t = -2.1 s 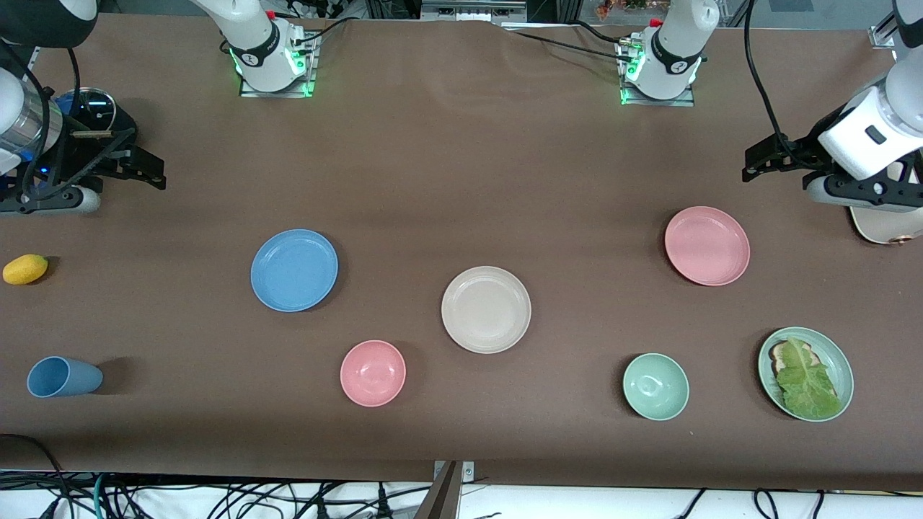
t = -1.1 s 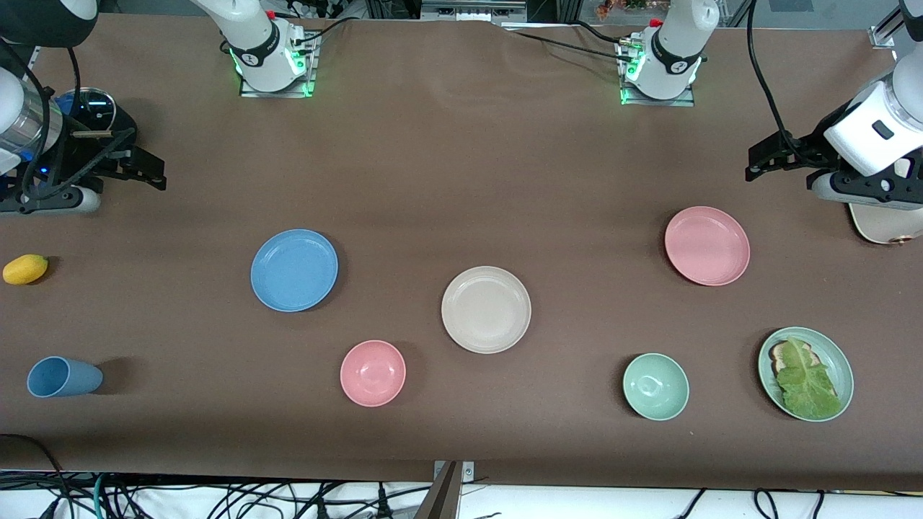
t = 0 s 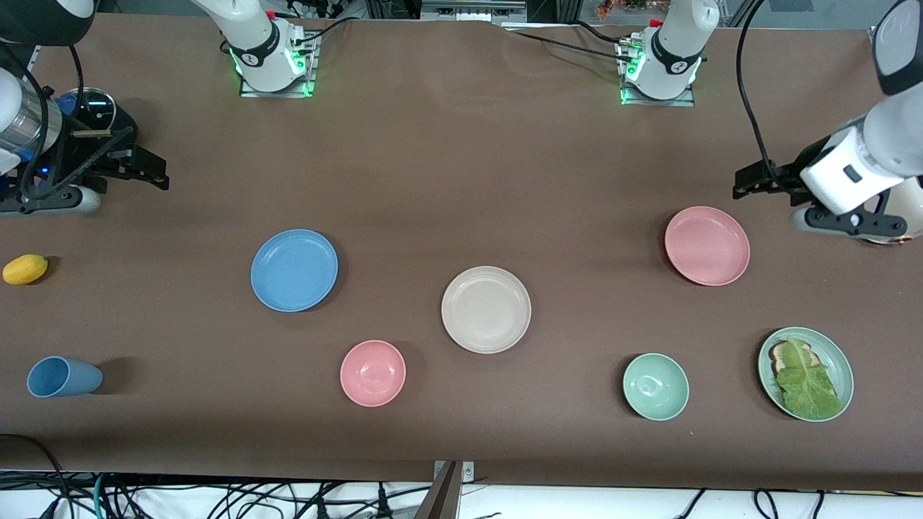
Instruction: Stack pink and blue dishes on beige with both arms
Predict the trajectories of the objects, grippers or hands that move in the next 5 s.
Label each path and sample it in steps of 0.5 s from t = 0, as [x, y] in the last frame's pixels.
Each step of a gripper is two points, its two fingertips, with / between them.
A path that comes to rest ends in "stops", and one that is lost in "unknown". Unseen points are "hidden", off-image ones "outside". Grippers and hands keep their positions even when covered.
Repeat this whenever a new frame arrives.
pink plate: [707, 245] [707, 245] [707, 245] [707, 245] [707, 245] [707, 245] [706, 245] [698, 249] [690, 253] [645, 264] [549, 285]
robot's left gripper: [736, 194]/[789, 200] [700, 226]/[747, 232] [719, 241]/[764, 244] [752, 249]/[791, 254] [741, 238]/[772, 250] [737, 238]/[763, 250] [728, 244]/[753, 254] [727, 251]/[740, 256] [734, 257]/[735, 258] [689, 275]/[690, 276] [589, 292]/[590, 292]
robot's right gripper: [108, 188]/[165, 185] [108, 188]/[165, 185] [108, 188]/[164, 185] [108, 188]/[164, 185] [106, 188]/[163, 185] [101, 192]/[158, 190] [92, 195]/[148, 194] [98, 205]/[153, 204] [123, 223]/[175, 222] [167, 250]/[213, 248] [199, 271]/[241, 270]

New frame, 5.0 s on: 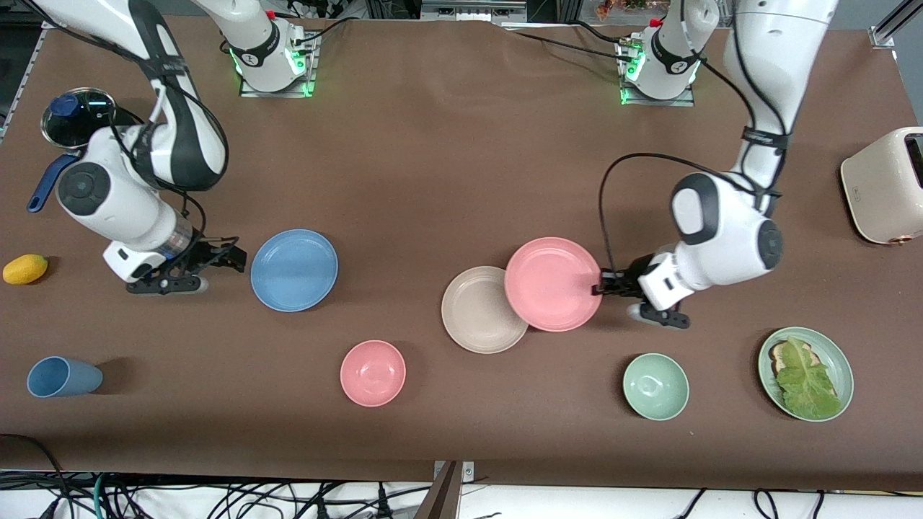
pink plate: [554, 284] [503, 299] [486, 305] stops
blue plate: [294, 270] [294, 270] [294, 270] [294, 271] [294, 272] [300, 273] [313, 275] [388, 277] [457, 287] [480, 295] [482, 304]
robot's left gripper: [594, 291]/[596, 291] [537, 301]/[539, 301] [526, 306]/[528, 307] [522, 308]/[535, 309] [506, 307]/[540, 310] [559, 286]/[596, 292] [650, 284]/[693, 301] [748, 282]/[789, 305] [757, 255]/[804, 266] [765, 230]/[816, 240] [793, 225]/[846, 233]
robot's right gripper: [197, 269]/[239, 268] [227, 290]/[266, 288] [235, 283]/[271, 281] [243, 273]/[266, 272] [253, 272]/[255, 272] [246, 275]/[248, 275] [249, 281]/[251, 281] [334, 276]/[336, 276] [418, 279]/[420, 279] [437, 281]/[439, 282] [439, 289]/[441, 290]

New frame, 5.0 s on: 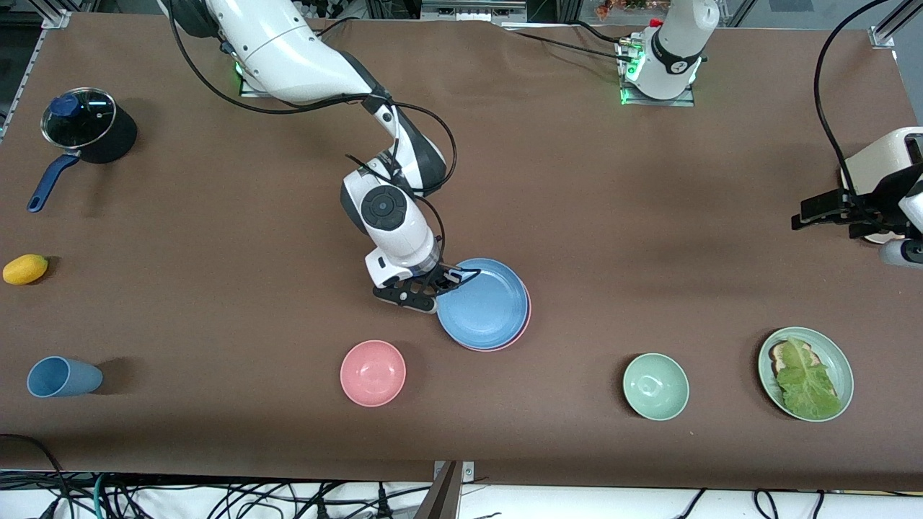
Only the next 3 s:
robot's left gripper: [794, 224]/[847, 232] [794, 198]/[847, 207] [788, 171]/[845, 175] [778, 164]/[836, 169] [775, 149]/[835, 155] stops
robot's right gripper: [439, 289]/[440, 290] [437, 289]/[444, 291] [407, 292]/[436, 300] [328, 286]/[373, 293] [233, 246]/[284, 249] [154, 194]/[207, 194] [142, 190]/[197, 190]

